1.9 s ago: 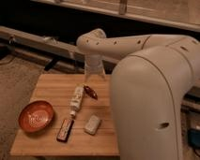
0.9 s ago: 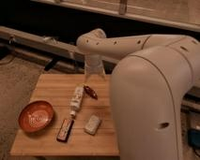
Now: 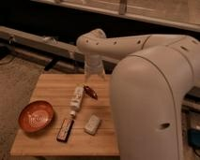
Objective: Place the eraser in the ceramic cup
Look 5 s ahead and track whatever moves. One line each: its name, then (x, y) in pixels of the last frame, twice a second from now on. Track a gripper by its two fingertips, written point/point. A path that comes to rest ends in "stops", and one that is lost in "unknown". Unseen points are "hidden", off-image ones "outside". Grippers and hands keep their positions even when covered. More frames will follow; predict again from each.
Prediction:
robot's right gripper: (87, 83)/(105, 82) (80, 91)/(100, 89) (66, 106)/(86, 102) (62, 115)/(81, 111) (61, 118)/(80, 115) (60, 120)/(80, 116) (60, 120)/(79, 117) (57, 126)/(76, 123) (55, 128)/(74, 125) (56, 129)/(75, 125) (58, 129)/(74, 126)

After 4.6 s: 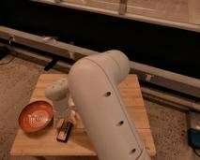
black eraser with orange label: (65, 130) (65, 131) (64, 129) (64, 124) (71, 117) (81, 112) (90, 108) (98, 104) (107, 104) (116, 107) (123, 109)
robot's right gripper: (56, 129)/(75, 125) (60, 129)/(73, 126) (65, 127)/(67, 127) (65, 121)/(66, 120) (73, 112)/(75, 112) (81, 109)/(83, 109) (92, 104)/(93, 104) (99, 99)/(101, 99) (108, 98)/(109, 99) (117, 100)/(118, 101) (125, 102)/(127, 102)

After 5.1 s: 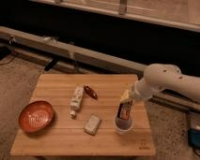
black eraser with orange label: (125, 109) (122, 115) (121, 116) (120, 113) (115, 108) (109, 104) stops
robot's right gripper: (127, 103)/(128, 103) (123, 108)/(127, 109) (114, 109)/(131, 110) (111, 105)/(133, 107) (111, 104)/(133, 105) (104, 105)/(126, 105) (91, 107)/(113, 101) (92, 106)/(112, 101) stops

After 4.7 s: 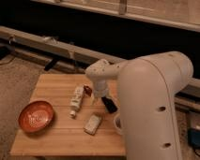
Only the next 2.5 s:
robot's right gripper: (93, 107)/(112, 101) (93, 107)/(112, 101) (96, 106)/(114, 101) (96, 106)/(113, 100) (97, 106)/(113, 100) (98, 106)/(115, 100)

